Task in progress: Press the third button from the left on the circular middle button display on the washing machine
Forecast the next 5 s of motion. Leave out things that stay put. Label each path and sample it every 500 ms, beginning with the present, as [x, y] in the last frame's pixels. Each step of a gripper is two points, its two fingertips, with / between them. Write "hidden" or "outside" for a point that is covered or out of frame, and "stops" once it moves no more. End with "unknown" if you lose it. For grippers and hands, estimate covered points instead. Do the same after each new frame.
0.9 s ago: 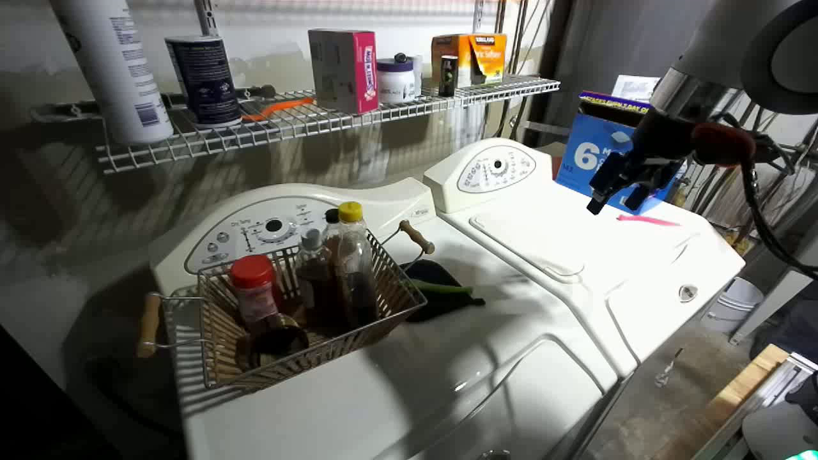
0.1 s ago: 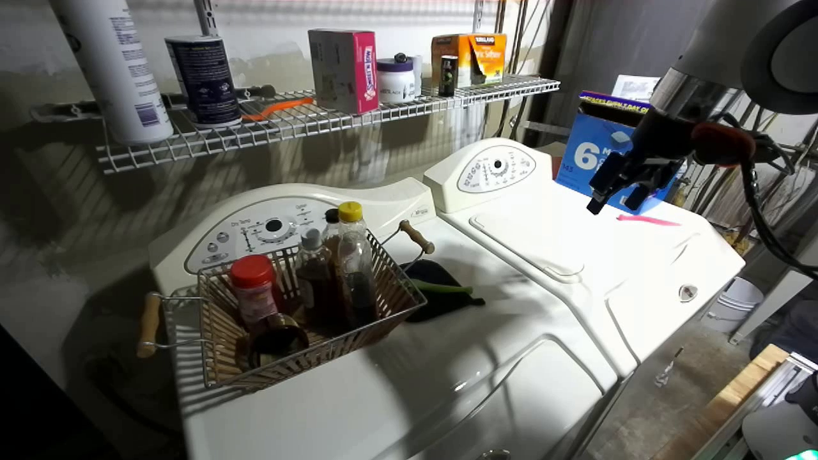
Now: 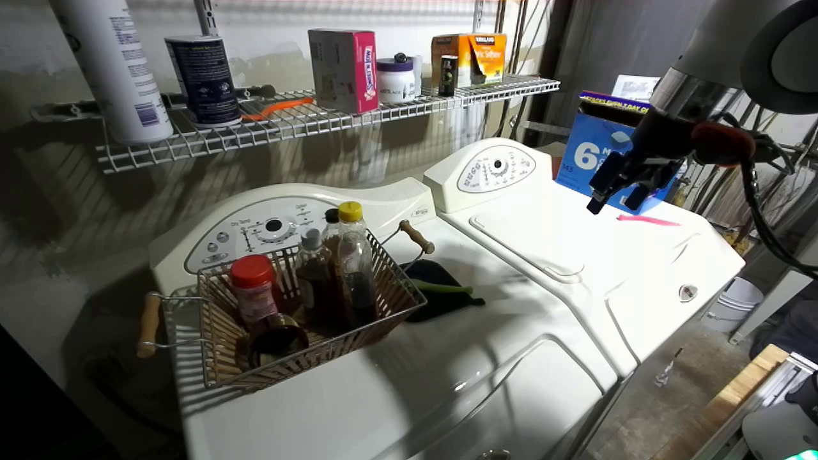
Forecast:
gripper: [628, 205]/[593, 209] [623, 175]/[592, 178] [577, 157]/[560, 159] [539, 154]/[537, 155] [522, 158]/[522, 158] [518, 164]/[517, 164] [517, 163]/[517, 164] [512, 168]/[511, 168] [504, 172]/[504, 172] stops

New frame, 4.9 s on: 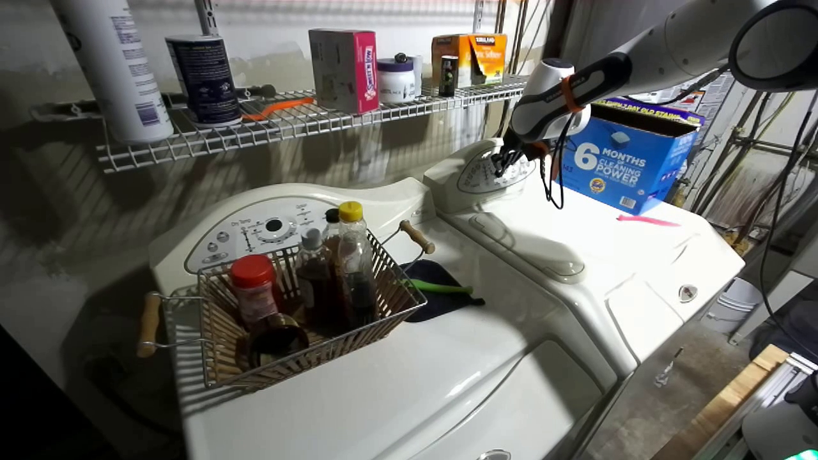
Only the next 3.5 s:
gripper: [498, 175]/[498, 175] [496, 174]/[496, 175] [496, 175]/[495, 175] [495, 175]/[495, 175] [495, 176]/[495, 176] [504, 181]/[502, 182] [524, 181]/[509, 188] [553, 160]/[528, 170]

